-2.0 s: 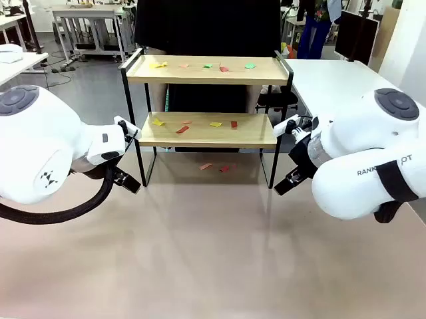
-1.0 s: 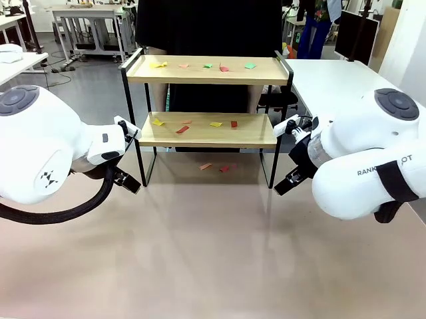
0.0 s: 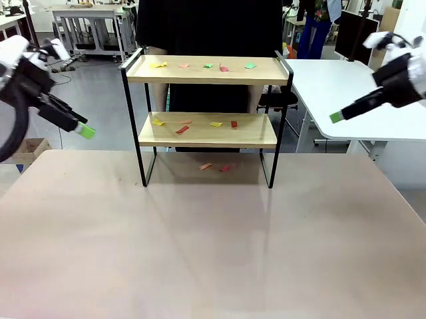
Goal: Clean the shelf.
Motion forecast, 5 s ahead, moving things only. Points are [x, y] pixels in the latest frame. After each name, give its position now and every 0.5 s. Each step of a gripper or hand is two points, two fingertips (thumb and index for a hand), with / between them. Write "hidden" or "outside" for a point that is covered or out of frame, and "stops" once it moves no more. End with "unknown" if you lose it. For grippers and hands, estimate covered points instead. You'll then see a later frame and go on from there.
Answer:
turquoise microfiber duster: [168, 103] [167, 103] [167, 103] [167, 103] [167, 103] [168, 103] [168, 103] [165, 102] [148, 93] [118, 79] [88, 64]
hand on the left: outside outside outside outside outside outside outside outside [138, 117]/[134, 123] [105, 95]/[104, 105] [72, 72]/[73, 87]
robot's left gripper: [88, 137]/[84, 124] [52, 139]/[58, 124] [56, 139]/[60, 124] [52, 137]/[56, 123] [39, 120]/[46, 104] [36, 125]/[44, 108] [40, 126]/[48, 108] stops
robot's right gripper: [353, 111]/[335, 120] [370, 131]/[362, 140] [369, 135]/[361, 143] [380, 128]/[372, 134] [383, 115]/[380, 123] [389, 115]/[387, 124] stops

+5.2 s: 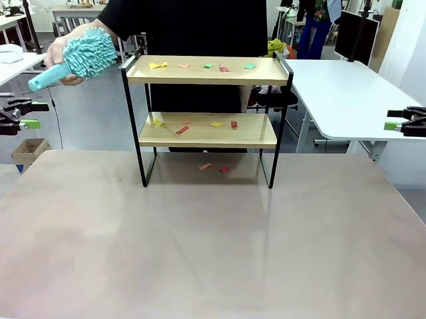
turquoise microfiber duster: [76, 58] [77, 58] [80, 59] [82, 60] [82, 59] stops
hand on the left: [59, 63]/[61, 80] [60, 63]/[63, 80] [63, 65]/[67, 82] [65, 65]/[68, 82] stops
robot's left gripper: [40, 126]/[48, 109] [40, 126]/[48, 109] [25, 105]/[32, 90] outside outside [29, 28]/outside [49, 44]/[16, 39] [53, 49]/[23, 44] [65, 75]/[36, 69] [64, 84]/[44, 80] [61, 85]/[54, 83]

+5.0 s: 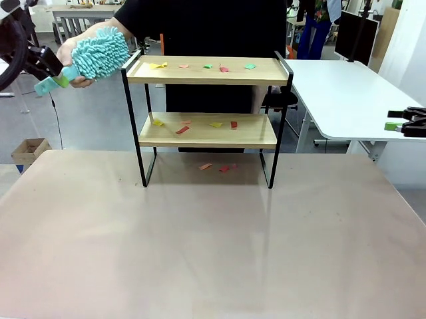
turquoise microfiber duster: [85, 58] [86, 59] [89, 61] [89, 65] [80, 68] [38, 92] [28, 152] [35, 190] [46, 194] stops
hand on the left: [68, 64]/[71, 82] [67, 63]/[72, 82] [77, 72]/[84, 92] [144, 124]/[140, 130] outside outside outside outside outside outside outside
hand on the right: outside outside outside outside outside outside outside outside outside [210, 54]/[204, 54] [197, 54]/[190, 56]
robot's left gripper: [61, 85]/[54, 83] [61, 86]/[56, 85] [60, 85]/[56, 84] [61, 87]/[57, 86] [55, 87]/[51, 86] outside outside outside outside outside outside

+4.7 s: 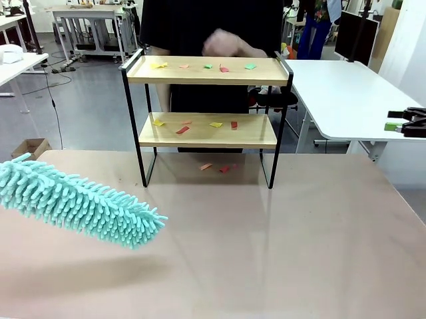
turquoise microfiber duster: [44, 194] [44, 194] [44, 194] [44, 194] [56, 178] [115, 100] [163, 37] hidden [247, 0] [267, 0] [280, 3]
hand on the right: [210, 54]/[204, 54] [188, 54]/[181, 57] [180, 53]/[172, 58] [180, 53]/[172, 58] [180, 53]/[172, 58] outside outside outside outside outside outside
robot's left gripper: outside outside outside outside outside outside outside outside outside outside [283, 0]/[275, 2]

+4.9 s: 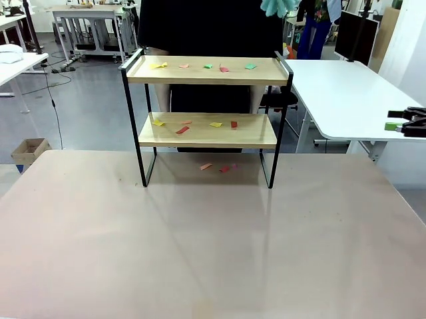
turquoise microfiber duster: [280, 0] [282, 13] [279, 35] [276, 56] [274, 63] [273, 64] [254, 61] [216, 55] [174, 53] [122, 36] [120, 22]
yellow paper scrap: [158, 65] [158, 65] [158, 65] [158, 65] [158, 65] [158, 65] [158, 65] [158, 65] [146, 65] [123, 161] [123, 197]
peach paper scrap: [184, 66] [184, 66] [184, 66] [184, 66] [184, 66] [184, 66] [184, 66] [184, 66] [152, 63] [92, 138] [72, 176]
small green paper scrap: [208, 66] [208, 66] [208, 66] [208, 66] [208, 66] [208, 66] [208, 66] [194, 66] [156, 64] hidden hidden
red paper scrap: [224, 68] [224, 68] [224, 68] [224, 68] [224, 68] [224, 68] [224, 68] [202, 67] [157, 66] [123, 130] [118, 157]
mint green paper scrap: [250, 66] [250, 66] [250, 66] [250, 66] [250, 66] [250, 66] [238, 66] [202, 64] [158, 62] [111, 108] [88, 159]
robot's left gripper: outside [287, 24]/[280, 25] [288, 50]/[281, 51] [288, 69]/[282, 71] [285, 76]/[278, 77] [285, 78]/[279, 79] [263, 76]/[257, 77] [220, 67]/[214, 68] [170, 67]/[164, 67] [114, 54]/[107, 52] [134, 17]/[127, 15]

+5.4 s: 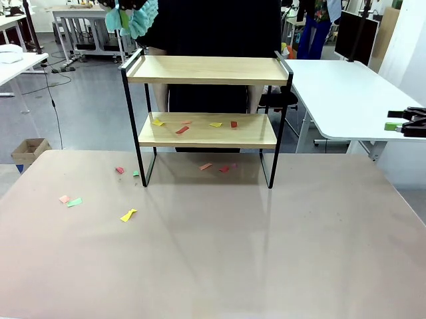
turquoise microfiber duster: [129, 11] [134, 7] [155, 9] [165, 48] [127, 121] [114, 154] [102, 186] [97, 199] stops
robot's left gripper: [124, 24]/[117, 22] [110, 8]/[103, 7] [112, 5]/[108, 5] [83, 37]/[83, 37] [8, 107]/[11, 105] outside [5, 178]/[8, 174] stops

